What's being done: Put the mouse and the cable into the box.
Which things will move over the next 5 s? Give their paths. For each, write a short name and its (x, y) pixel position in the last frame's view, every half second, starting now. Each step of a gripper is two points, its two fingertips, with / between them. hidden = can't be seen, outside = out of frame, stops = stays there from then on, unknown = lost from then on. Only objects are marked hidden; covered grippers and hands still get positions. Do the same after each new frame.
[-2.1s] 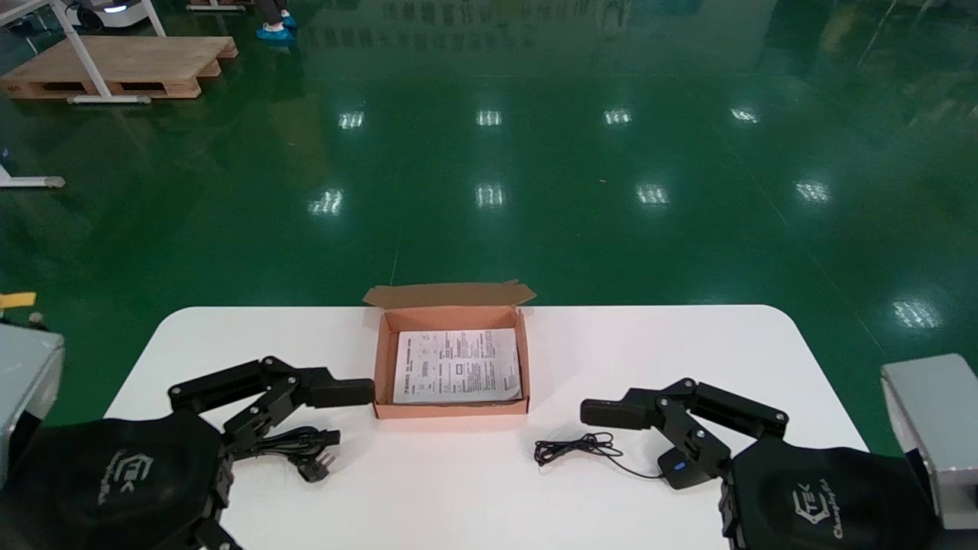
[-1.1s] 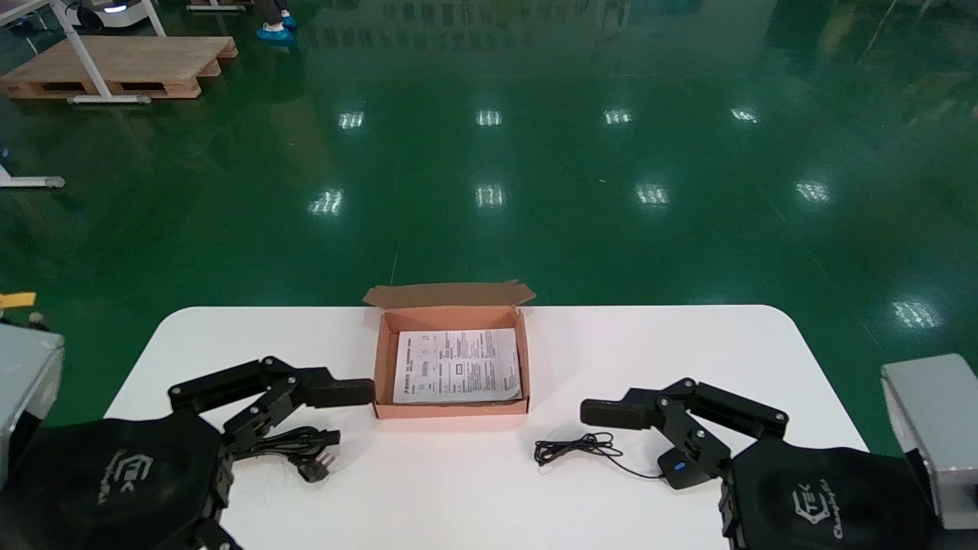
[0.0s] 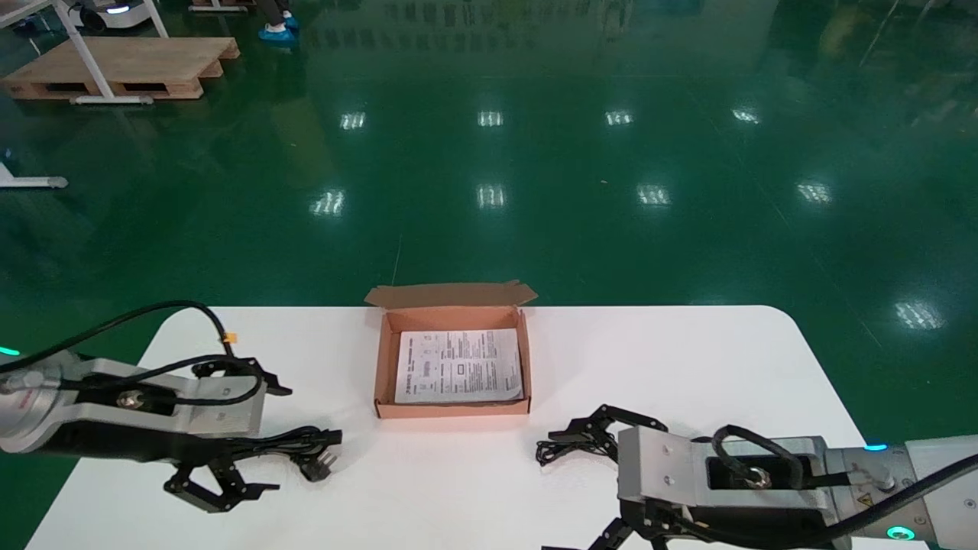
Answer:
black power cable: (278, 451) (278, 451) (278, 451) (278, 451) (278, 451) (278, 451) (278, 451) (279, 449) (280, 422) (282, 361) (399, 327)
black wired mouse: (683, 464) (683, 464) (683, 464) (683, 464) (683, 464) (683, 464) (683, 464) (683, 464) (688, 443) (699, 391) (698, 246)
robot's left gripper: (265, 487)/(282, 412) (253, 487)/(269, 421) (261, 477)/(273, 418) (266, 478)/(278, 420) (266, 477)/(279, 420) (266, 476)/(279, 419) (268, 474)/(279, 421) (272, 465)/(280, 430) (276, 454)/(279, 442) (289, 394)/(290, 386) (428, 338)/(429, 330)
robot's right gripper: (555, 541)/(558, 452) outside/(571, 466) outside/(580, 472) (565, 511)/(572, 439) (564, 474)/(570, 416) (568, 471)/(572, 415) (567, 469)/(571, 417) (565, 460)/(568, 425) (565, 448)/(566, 436) (624, 321)/(625, 317) (694, 124)/(696, 119)

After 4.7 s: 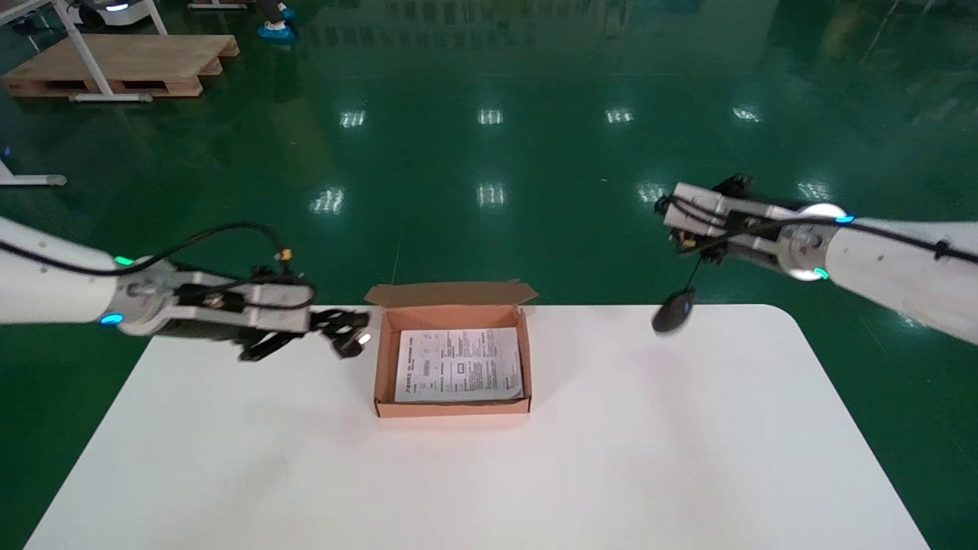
black power cable: (307, 324) (460, 328) (475, 334) (476, 344) (466, 352) (463, 358) (466, 365) stops
black wired mouse: (674, 309) (714, 205) (723, 177) (684, 193) (680, 217) (678, 218) (645, 212) (631, 229) (538, 279) (458, 334) (431, 372)
robot's left gripper: (335, 352)/(336, 344) (453, 342)/(453, 334) (459, 331)/(460, 324) (475, 346)/(476, 339) (464, 347)/(466, 340) (460, 351)/(461, 341) (427, 328)/(427, 305) (280, 257)/(252, 221) (241, 260)/(200, 220) stops
robot's right gripper: (664, 226)/(665, 222) (696, 101)/(699, 96) (695, 102)/(697, 97) (695, 102)/(697, 97) (695, 102)/(697, 97) (695, 102)/(698, 97) (686, 101)/(688, 96) (616, 135)/(618, 130) (511, 190)/(512, 185) (393, 271)/(393, 266) (411, 309)/(410, 305)

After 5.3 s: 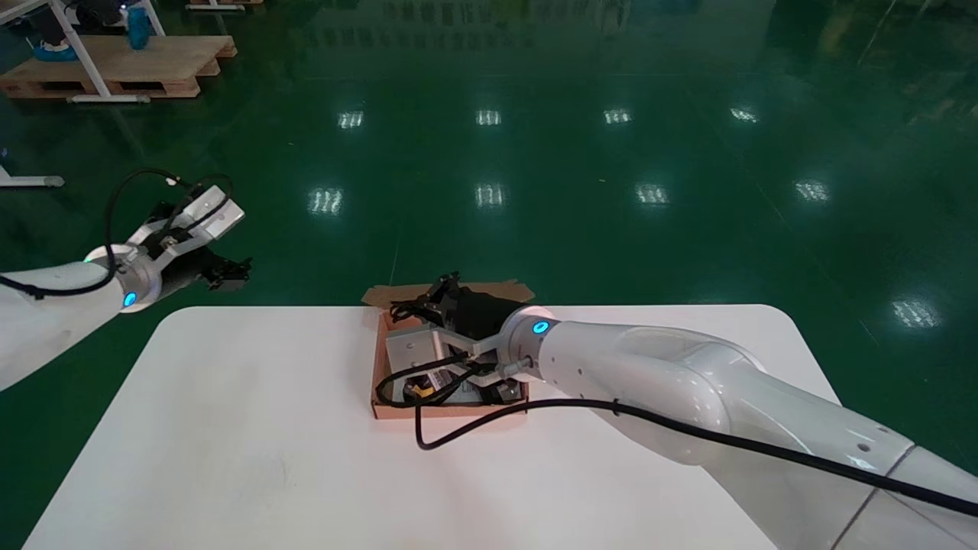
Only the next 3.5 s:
robot's left gripper: (241, 261)/(200, 220) (241, 261)/(200, 220) (241, 261)/(200, 220) (290, 289)/(249, 252) (351, 310)/(312, 275) (384, 330)/(350, 285) (379, 430)/(363, 340) outside/(353, 434)
robot's right gripper: (424, 311)/(423, 306) (428, 322)/(426, 308) (454, 390)/(459, 349) (468, 441)/(489, 379) (498, 473)/(523, 393) (569, 546)/(581, 421) outside/(597, 433) outside/(599, 434)

